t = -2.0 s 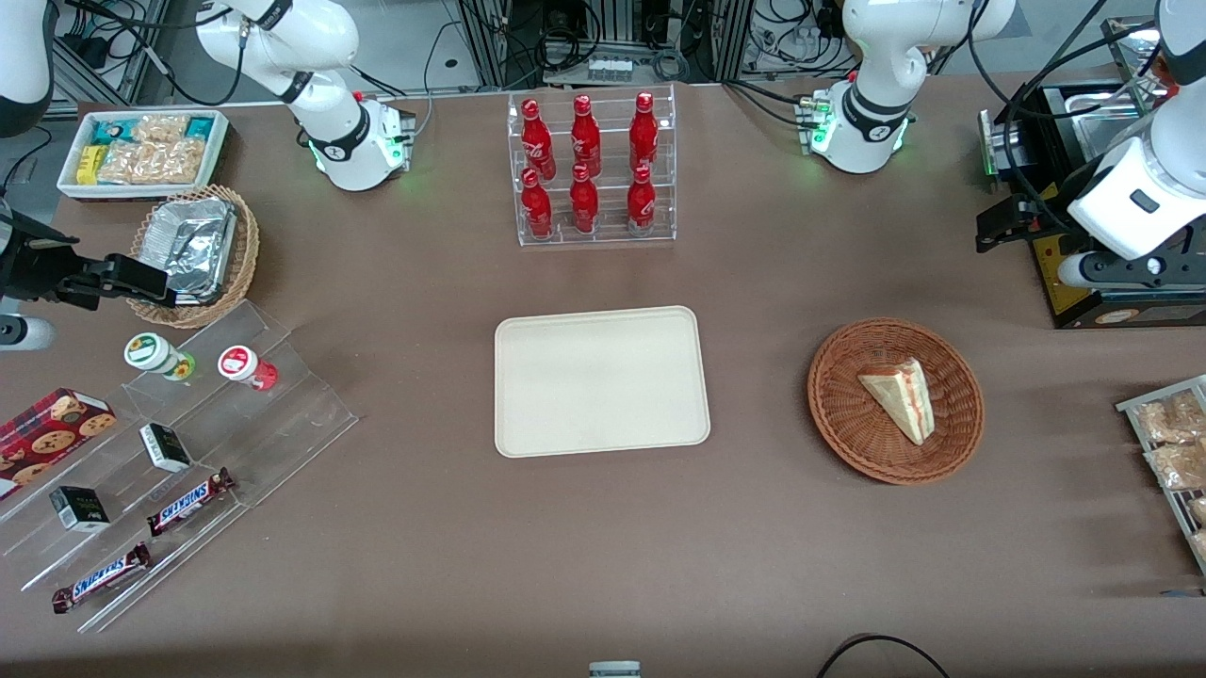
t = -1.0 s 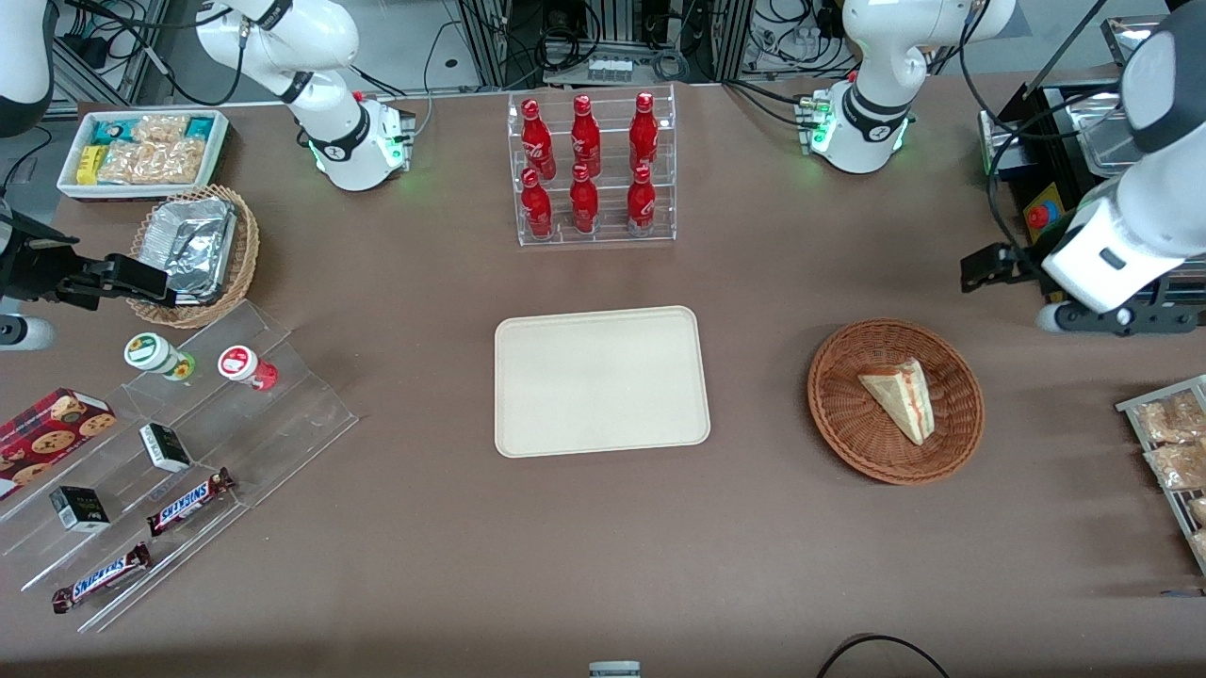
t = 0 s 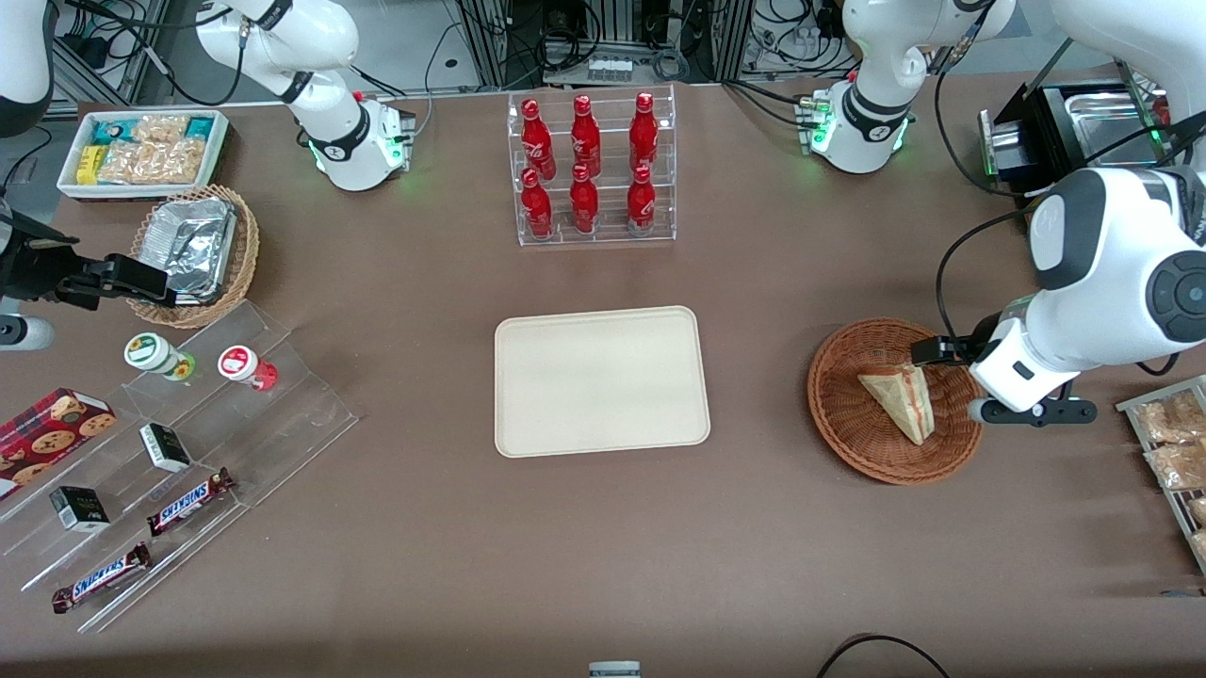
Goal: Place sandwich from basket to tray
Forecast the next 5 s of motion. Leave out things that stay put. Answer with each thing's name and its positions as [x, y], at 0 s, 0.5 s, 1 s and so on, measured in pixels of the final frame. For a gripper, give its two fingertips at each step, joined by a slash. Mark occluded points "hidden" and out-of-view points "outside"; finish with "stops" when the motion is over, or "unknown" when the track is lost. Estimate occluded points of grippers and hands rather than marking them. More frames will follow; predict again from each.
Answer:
wrapped triangular sandwich: [903, 397] [903, 397] [903, 397] [903, 397] [903, 397] [903, 397] [903, 397] [903, 397] [907, 394] [888, 388] [812, 384]
gripper: [918, 360]/[981, 359] [908, 374]/[966, 365] [901, 376]/[955, 361] [897, 384]/[942, 359] [889, 382]/[932, 357] [893, 388]/[934, 362] [887, 396]/[927, 370] [887, 394]/[915, 376] [899, 384]/[911, 377] [893, 376]/[901, 372] [811, 368]/[820, 365]

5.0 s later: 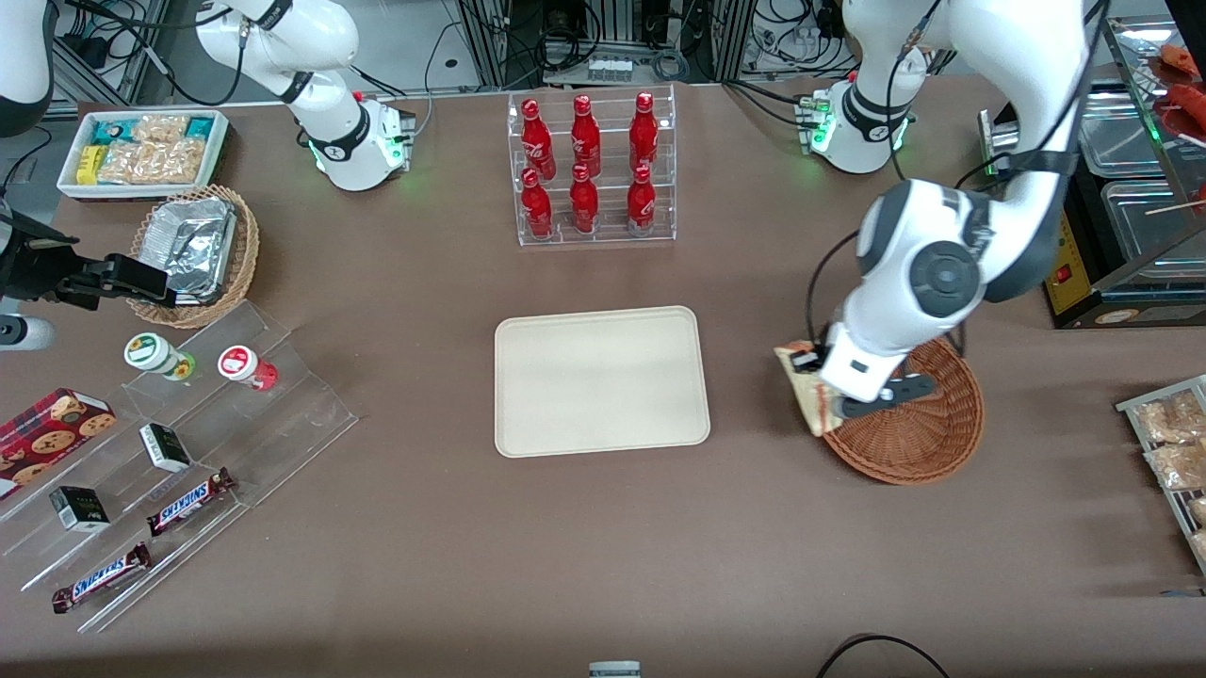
wrapped triangular sandwich: [810, 384] [722, 382] [655, 379] [630, 380] [619, 380] stops
gripper: [809, 368]/[818, 365] [711, 360]/[720, 358] [644, 356]/[653, 355] [619, 360]/[628, 360] [615, 360]/[623, 360] [611, 362]/[619, 361] [603, 363]/[626, 361] [584, 366]/[634, 361] [573, 359]/[628, 353] [592, 352]/[654, 345] [705, 359]/[769, 359]

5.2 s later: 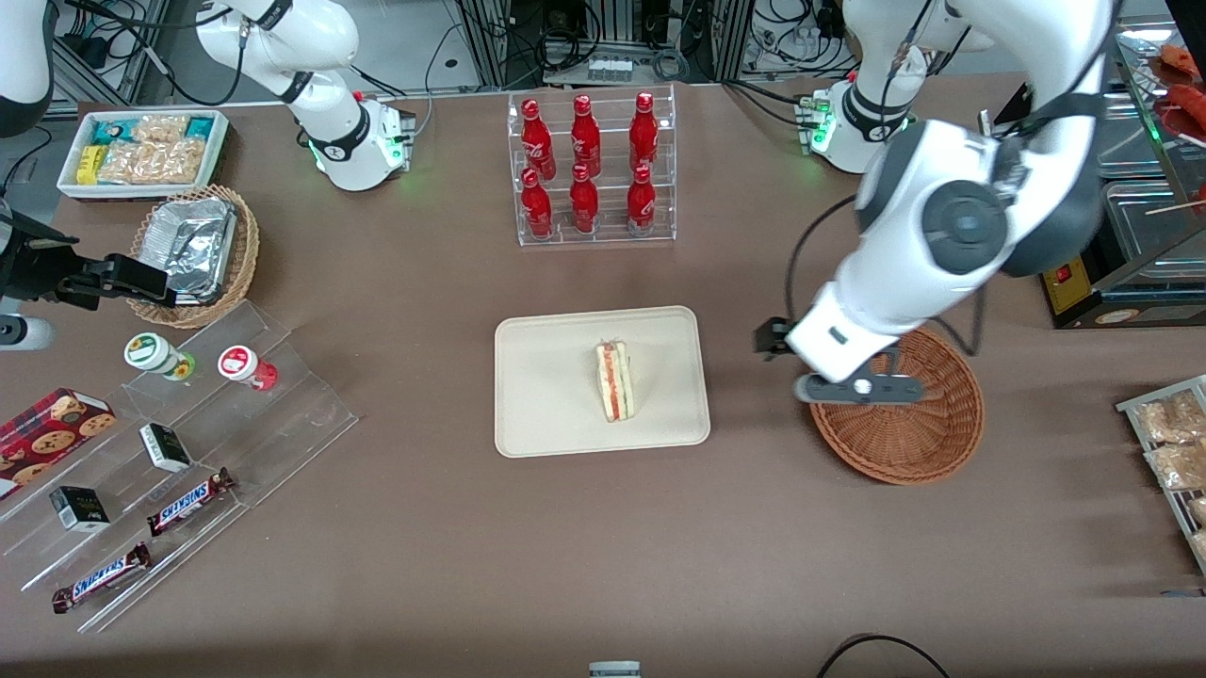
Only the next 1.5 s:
gripper: [767, 356]/[832, 357] [880, 337]/[945, 346] [943, 300]/[1012, 306] [997, 260]/[1070, 264]

